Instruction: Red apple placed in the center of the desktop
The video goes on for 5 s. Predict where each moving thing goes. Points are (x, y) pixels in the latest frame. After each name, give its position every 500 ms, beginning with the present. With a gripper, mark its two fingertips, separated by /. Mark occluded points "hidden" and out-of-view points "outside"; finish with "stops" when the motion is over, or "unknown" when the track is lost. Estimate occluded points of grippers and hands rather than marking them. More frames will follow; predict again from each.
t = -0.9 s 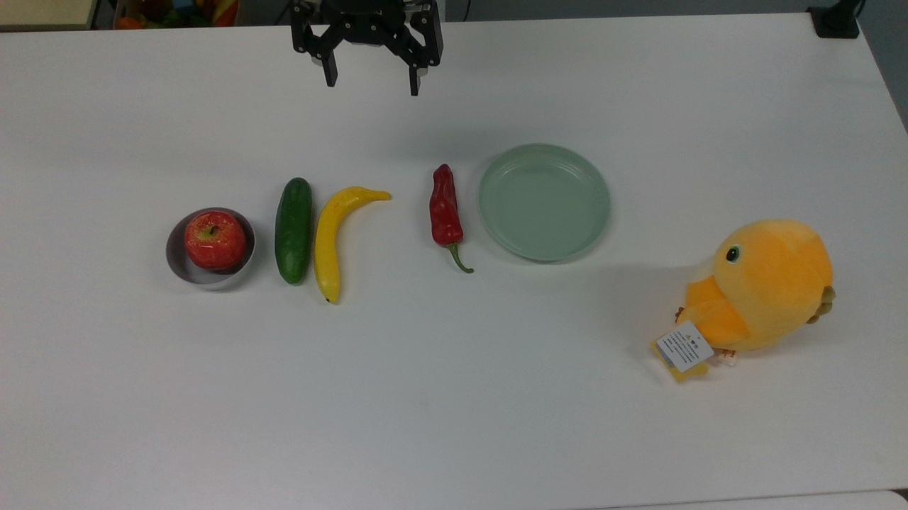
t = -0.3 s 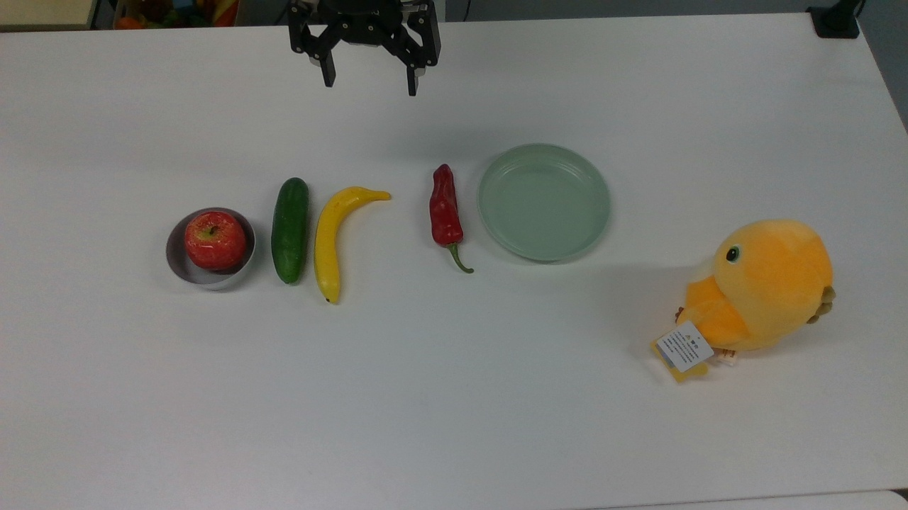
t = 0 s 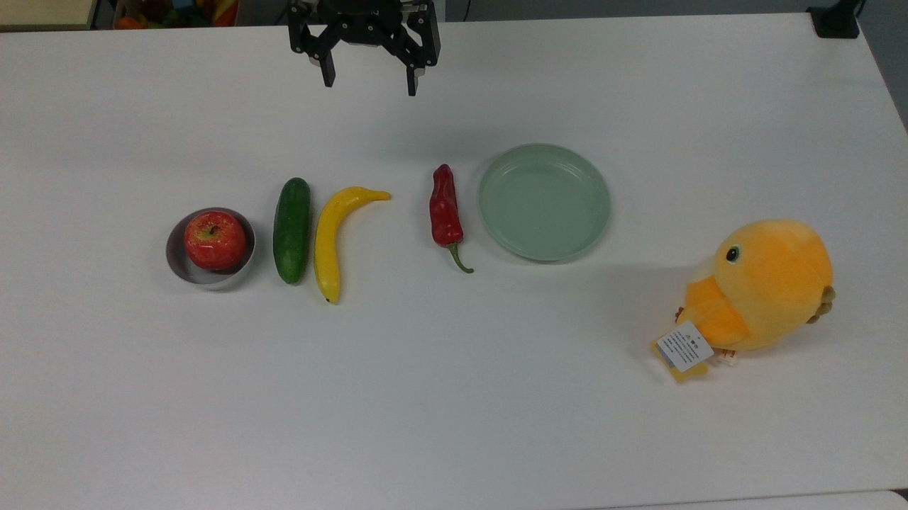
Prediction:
red apple: (214, 241) (214, 241) (214, 241) (214, 241) (214, 241) (214, 241) (214, 241) (209, 243) (197, 244) (261, 212) (332, 174)
gripper: (333, 81)/(409, 89) (286, 121)/(361, 132) (240, 171)/(312, 185) (193, 175)/(263, 192) (170, 185)/(235, 203) (173, 205)/(236, 222) (176, 217)/(239, 234) (186, 230)/(231, 242) (175, 230)/(221, 243) (211, 211)/(261, 221) (311, 156)/(361, 160)

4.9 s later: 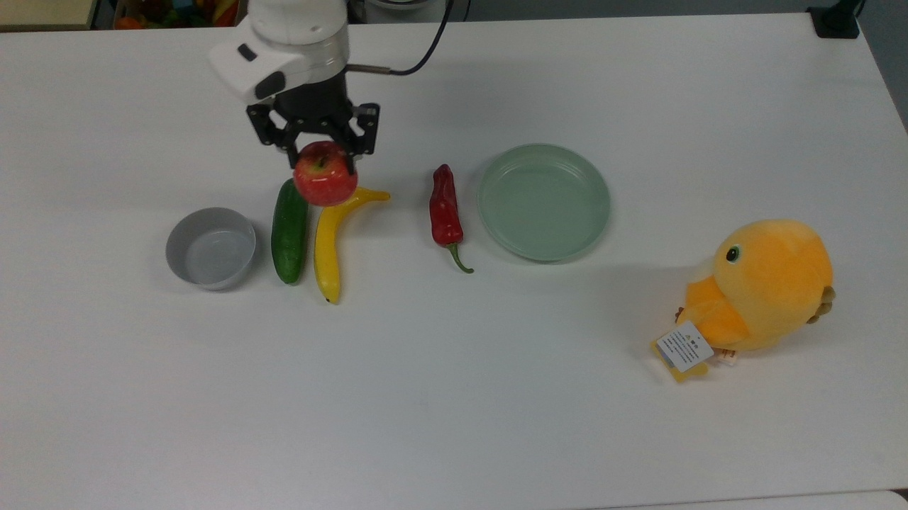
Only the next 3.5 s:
red apple: (325, 174) (368, 171) (378, 192) (386, 205) stops
gripper: (299, 163)/(349, 167) (344, 163)/(392, 164) (357, 187)/(403, 187) (365, 198)/(410, 197) (366, 202)/(411, 201) (354, 200)/(417, 199) (341, 139)/(413, 144) (336, 92)/(412, 100)

